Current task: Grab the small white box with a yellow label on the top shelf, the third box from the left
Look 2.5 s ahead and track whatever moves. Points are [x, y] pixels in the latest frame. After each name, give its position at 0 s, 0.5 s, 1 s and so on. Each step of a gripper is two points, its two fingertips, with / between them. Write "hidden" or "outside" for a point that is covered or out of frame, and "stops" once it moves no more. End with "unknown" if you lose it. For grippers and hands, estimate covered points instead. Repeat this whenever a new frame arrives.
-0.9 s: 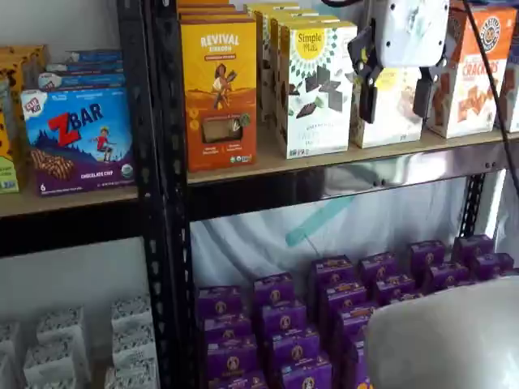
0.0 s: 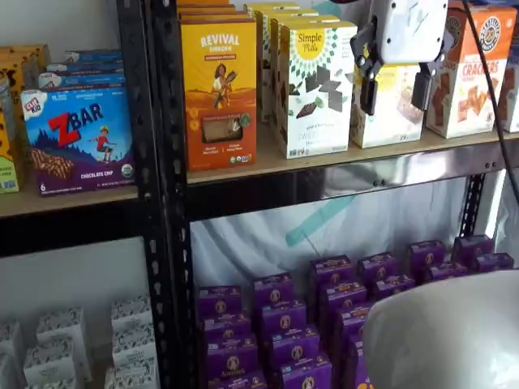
white robot gripper with black fingers: [368, 113]/[420, 109] [369, 111]/[419, 106] [369, 109]/[419, 104] [371, 105]/[419, 99] [374, 96]/[420, 87] [376, 88]/[422, 79]

